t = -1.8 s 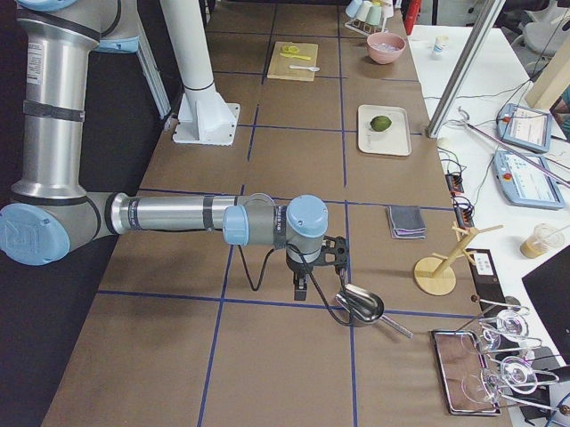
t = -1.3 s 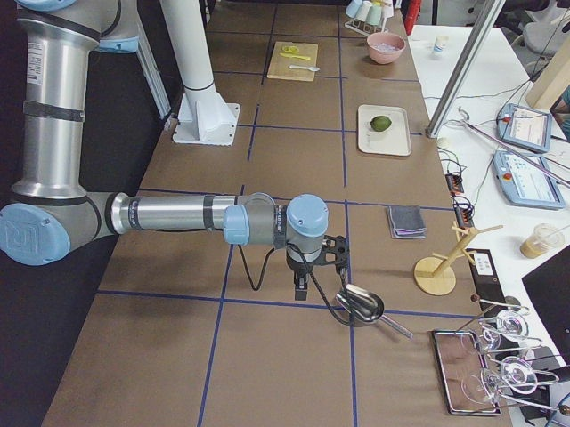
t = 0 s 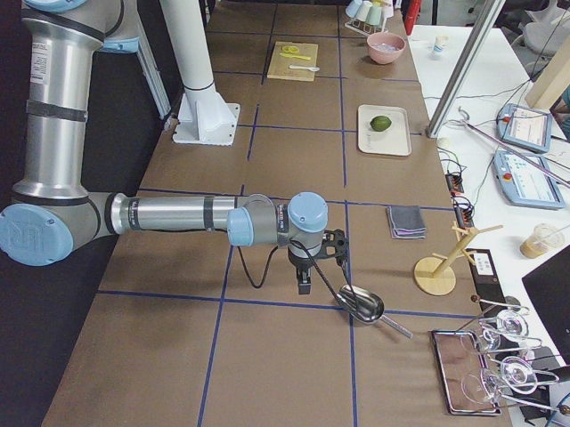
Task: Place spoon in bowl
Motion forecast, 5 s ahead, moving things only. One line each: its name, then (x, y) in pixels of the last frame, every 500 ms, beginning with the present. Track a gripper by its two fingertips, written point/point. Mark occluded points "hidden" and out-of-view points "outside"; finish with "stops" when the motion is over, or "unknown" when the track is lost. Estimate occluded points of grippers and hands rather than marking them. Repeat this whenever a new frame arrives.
robot's left gripper: (316, 3)/(313, 8) (320, 28)/(315, 34) (314, 48)/(308, 56) (311, 58)/(305, 66) (310, 61)/(305, 69) (309, 65)/(305, 70) stops
robot's right gripper: (300, 258)/(302, 287) (300, 254)/(304, 283) (300, 253)/(304, 281) (300, 252)/(304, 281) (300, 252)/(304, 281) (300, 252)/(304, 280) (301, 251)/(305, 279) (302, 250)/(306, 278) (302, 250)/(306, 278) (302, 249)/(306, 278) (307, 235)/(308, 262)

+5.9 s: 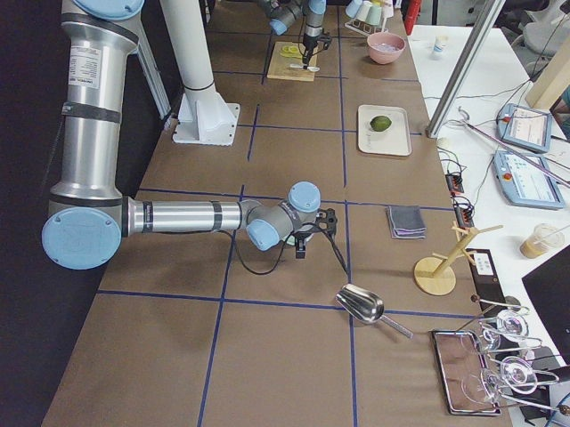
white plastic spoon: (305, 68) (305, 68) (305, 68) (305, 68) (303, 72) (302, 81) (302, 92) (301, 103) (301, 109) (301, 114) (300, 119)
pale green bowl: (296, 231) (302, 208) (308, 185) (314, 161) (309, 136) (308, 127) (308, 124) stops
robot's left gripper: (307, 67)/(306, 68) (306, 67)/(305, 68) (306, 67)/(305, 68) (307, 68)/(306, 69) (304, 73)/(304, 74) (300, 81)/(300, 82) (300, 93)/(300, 95) (304, 103)/(304, 105) (308, 114)/(308, 115) (308, 115)/(307, 119) (315, 90)/(314, 98)
robot's right gripper: (297, 230)/(298, 254) (295, 236)/(295, 253) (302, 230)/(302, 231) (314, 177)/(314, 178) (305, 139)/(305, 140) (304, 132)/(304, 133) (308, 121)/(305, 131) (310, 131)/(302, 151) (306, 151)/(297, 172) (305, 156)/(297, 177) (308, 176)/(302, 199)

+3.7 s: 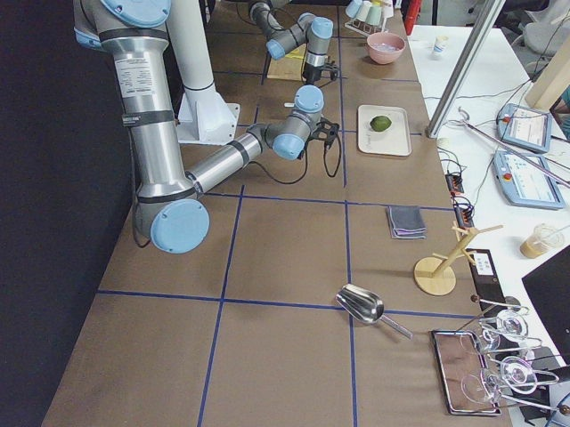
white plastic spoon: (301, 106) (301, 111) (300, 116) stops
robot's left gripper: (306, 106)/(306, 108) (308, 116)/(308, 118) (310, 110)/(309, 117) (318, 79)/(317, 86) (327, 43)/(322, 49) (328, 3)/(323, 10) outside outside stops
robot's right gripper: (309, 139)/(300, 159) (305, 153)/(297, 174) (305, 159)/(298, 180) (310, 190)/(306, 214) (316, 244)/(318, 272) (314, 264)/(319, 294) (315, 265)/(320, 295) (318, 261)/(321, 291) (319, 260)/(321, 289) (317, 262)/(318, 292) (314, 264)/(315, 294)

